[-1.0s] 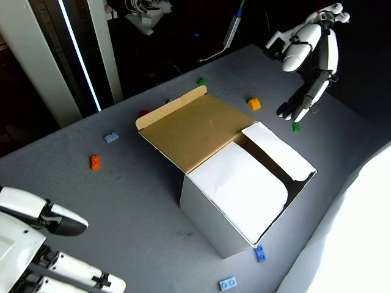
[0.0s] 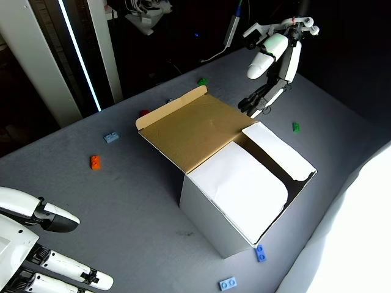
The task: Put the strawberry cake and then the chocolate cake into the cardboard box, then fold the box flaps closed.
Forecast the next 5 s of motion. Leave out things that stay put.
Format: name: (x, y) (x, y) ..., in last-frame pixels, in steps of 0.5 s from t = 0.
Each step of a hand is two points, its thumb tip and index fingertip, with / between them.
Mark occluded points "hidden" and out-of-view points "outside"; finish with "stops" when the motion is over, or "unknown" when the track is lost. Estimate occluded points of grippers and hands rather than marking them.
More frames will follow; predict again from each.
white cardboard box: (229, 171) (229, 172) (229, 173) (228, 170) (227, 164) (229, 156) (246, 172) (253, 185) stops
right robot hand: (251, 76)/(240, 107) (238, 76)/(230, 105) (225, 76)/(219, 104) (227, 78)/(223, 106) (234, 74)/(232, 104) (250, 73)/(247, 106) (272, 72)/(252, 112) (290, 63)/(260, 112) (297, 55)/(269, 116) (314, 49)/(294, 123) (344, 50)/(327, 125)

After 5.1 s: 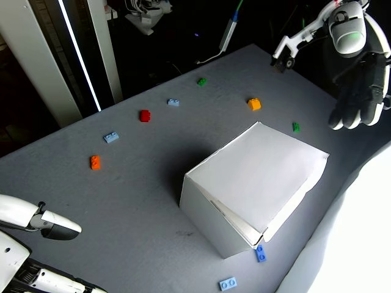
left robot hand: (81, 231)/(110, 292) (81, 236)/(105, 292) (79, 237)/(101, 292) (79, 238)/(101, 292) (78, 239)/(100, 292) (80, 237)/(102, 292) (79, 237)/(101, 292) (79, 237)/(101, 292) (80, 236)/(97, 290) (80, 237)/(74, 277) (80, 238)/(38, 259)
right robot hand: (349, 51)/(333, 126) (340, 63)/(321, 135) (302, 71)/(287, 142) (327, 84)/(296, 157) (271, 101)/(254, 158) (269, 103)/(252, 159) (275, 101)/(255, 157) (297, 83)/(280, 148) (294, 77)/(296, 127) (285, 74)/(298, 103) (270, 77)/(285, 81)

